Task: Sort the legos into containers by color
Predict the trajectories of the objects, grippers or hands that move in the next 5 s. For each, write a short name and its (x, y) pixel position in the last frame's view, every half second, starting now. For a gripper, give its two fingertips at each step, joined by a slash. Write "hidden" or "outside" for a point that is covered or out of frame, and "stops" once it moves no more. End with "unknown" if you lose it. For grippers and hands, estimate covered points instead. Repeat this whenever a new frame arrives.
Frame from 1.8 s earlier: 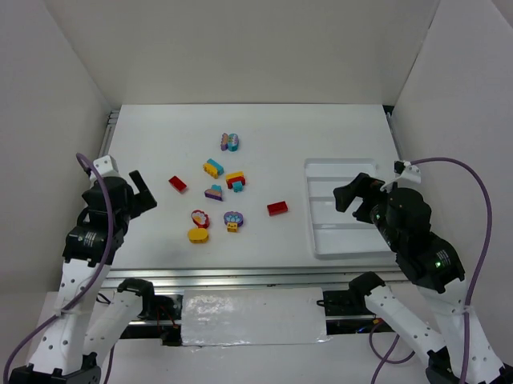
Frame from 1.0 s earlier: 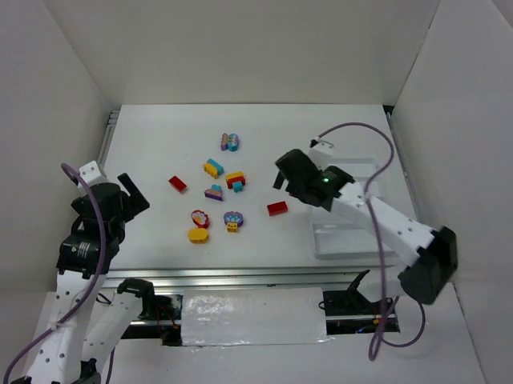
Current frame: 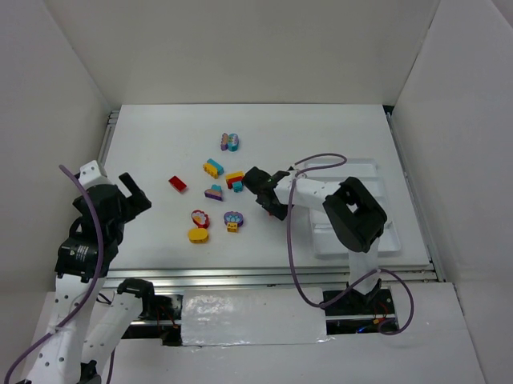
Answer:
red rectangular brick: (277, 208) hidden hidden hidden (329, 165) stops
slim red brick: (177, 184) (177, 184) (177, 184) (177, 184) (177, 184) (177, 184) (177, 184) (191, 172) (250, 157) (319, 149) (318, 162)
robot's left gripper: (113, 206)/(142, 191) (113, 206)/(142, 191) (115, 204)/(144, 191) (118, 204)/(147, 191) (117, 204)/(145, 190) (149, 195)/(170, 178) (164, 189)/(182, 174) (173, 187)/(180, 181) (281, 130)/(289, 132) (316, 152)/(323, 157) (313, 145)/(326, 154)
robot's right gripper: (269, 203)/(282, 213) (273, 187)/(281, 192) (326, 162)/(332, 170) (324, 159)/(337, 176) (237, 157)/(263, 160) (245, 185)/(272, 186) (256, 200)/(282, 199) (259, 201)/(285, 200) (298, 195)/(321, 200) (309, 208)/(330, 211) (308, 211)/(329, 213)

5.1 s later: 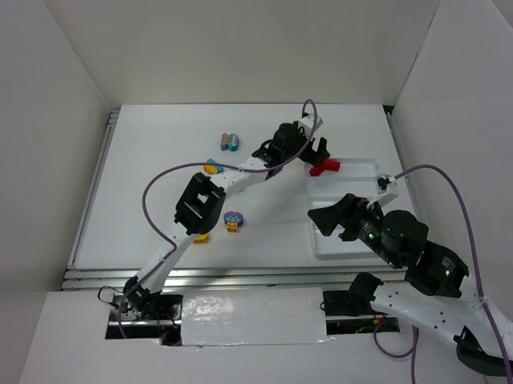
red flower brick: hidden (200, 218) (200, 218) (200, 219) (204, 218) (246, 184) (303, 162) (350, 164) (358, 166) stops
robot's left gripper: (312, 143)/(329, 155) (253, 132)/(279, 132) (123, 194)/(150, 174) (94, 223)/(124, 204) (99, 217)/(129, 200) (101, 216)/(131, 199) (105, 214)/(136, 199) (109, 212)/(139, 198) stops
robot's right gripper: (309, 210)/(330, 212) (288, 206)/(315, 208) (202, 215)/(225, 207) (187, 216)/(206, 207) (197, 218)/(208, 212) (210, 199)/(223, 194) (345, 152)/(355, 159) (347, 154)/(362, 167) (313, 154)/(334, 163) (228, 210)/(254, 210) (224, 227)/(244, 226)

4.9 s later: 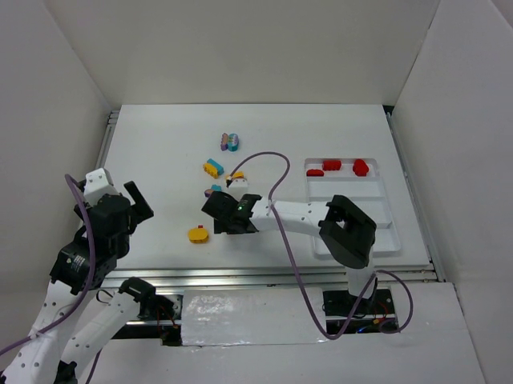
purple flower brick: hidden hidden hidden (240, 226) (238, 240) (230, 241) (217, 213) (207, 202) stops
small yellow square brick: hidden hidden hidden (248, 232) (249, 235) (249, 237) hidden hidden hidden (345, 187) (345, 187)
robot's left gripper: (111, 211)/(142, 198) (111, 211)/(142, 198) (112, 211)/(143, 198) (171, 202)/(196, 198) (236, 224)/(249, 226) (233, 224)/(248, 222) (203, 193)/(226, 190) (169, 205)/(197, 207) (160, 204)/(188, 204) (147, 201)/(176, 198) (149, 202)/(178, 199)
robot's right gripper: (223, 226)/(245, 226) (226, 228)/(242, 227) (227, 224)/(236, 223) (244, 235)/(252, 229) (246, 246)/(252, 237) (251, 229)/(260, 223) (303, 201)/(313, 203) (331, 186)/(339, 191) (319, 180)/(337, 188) (228, 165)/(254, 165) (228, 180)/(251, 176)

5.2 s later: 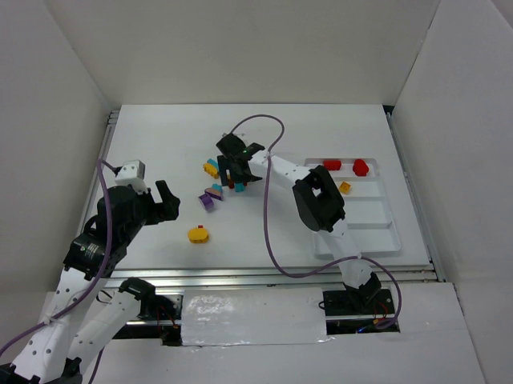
purple flower brick: (206, 202) (206, 202) (206, 202) hidden hidden hidden hidden (331, 210) hidden (331, 210) (331, 210)
robot's left gripper: (149, 202)/(178, 199) (147, 202)/(176, 198) (138, 202)/(167, 197) stops
robot's right gripper: (229, 184)/(252, 180) (227, 185)/(252, 180) (191, 200)/(215, 190) (204, 205)/(212, 201) (288, 169)/(298, 171) (341, 196)/(349, 202) (338, 199)/(345, 205) (330, 204)/(346, 216) (277, 194)/(303, 199) (201, 193)/(226, 187) (206, 193)/(230, 186)

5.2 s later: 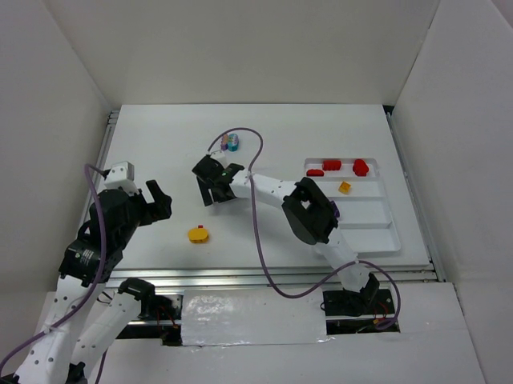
purple curved brick: hidden hidden hidden (227, 191) (229, 196) (240, 222) (247, 238) (248, 239) (247, 238) (254, 230) (289, 214)
small teal square brick: hidden hidden hidden hidden hidden (233, 215) (239, 231) (240, 230) (239, 231) (233, 225) (221, 214)
robot's left gripper: (140, 202)/(169, 197) (141, 202)/(170, 197) (142, 202)/(171, 197) (143, 202)/(172, 197) (147, 201)/(175, 197) (211, 214)/(222, 225) (238, 225)/(242, 241) (246, 231)/(249, 241) (245, 234)/(246, 242) (243, 231)/(245, 239) (224, 210)/(231, 216)
robot's right gripper: (213, 200)/(237, 193) (208, 190)/(231, 183) (215, 185)/(231, 177) (218, 185)/(226, 181) (219, 182)/(227, 178) (236, 213)/(240, 207) (243, 228)/(245, 223) (243, 229)/(244, 223) (244, 236)/(244, 228) (246, 233)/(246, 226) (289, 196)/(296, 198)

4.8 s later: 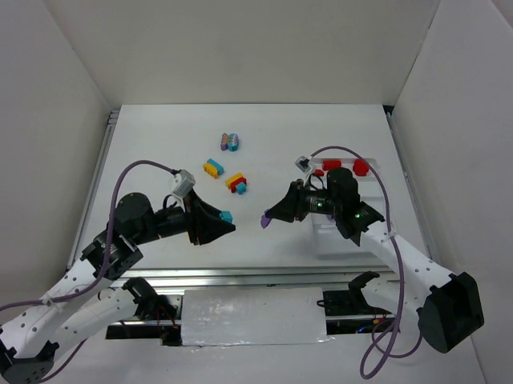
purple curved brick: (265, 219) (326, 206) (324, 206) (320, 212) (318, 214) (318, 214) hidden (318, 214) stops
small teal square brick: (226, 217) (213, 210) (211, 211) (213, 213) hidden hidden hidden (339, 247) stops
robot's left gripper: (232, 218)/(236, 226) (211, 211)/(220, 216) (210, 213)/(219, 217) (211, 214)/(220, 219) (227, 216)/(235, 221) (306, 230)/(314, 236) (336, 231)/(343, 237) (321, 228)/(340, 243) (235, 172)/(261, 170) (202, 176)/(225, 169) (203, 167)/(224, 159)
robot's right gripper: (267, 213)/(271, 210) (329, 197)/(337, 203) (324, 196)/(332, 201) (320, 202)/(329, 206) (317, 185)/(341, 198) (356, 183)/(379, 200) (359, 194)/(383, 210) (358, 195)/(383, 210) (341, 198)/(367, 210) (324, 204)/(349, 213) (319, 205)/(343, 211)

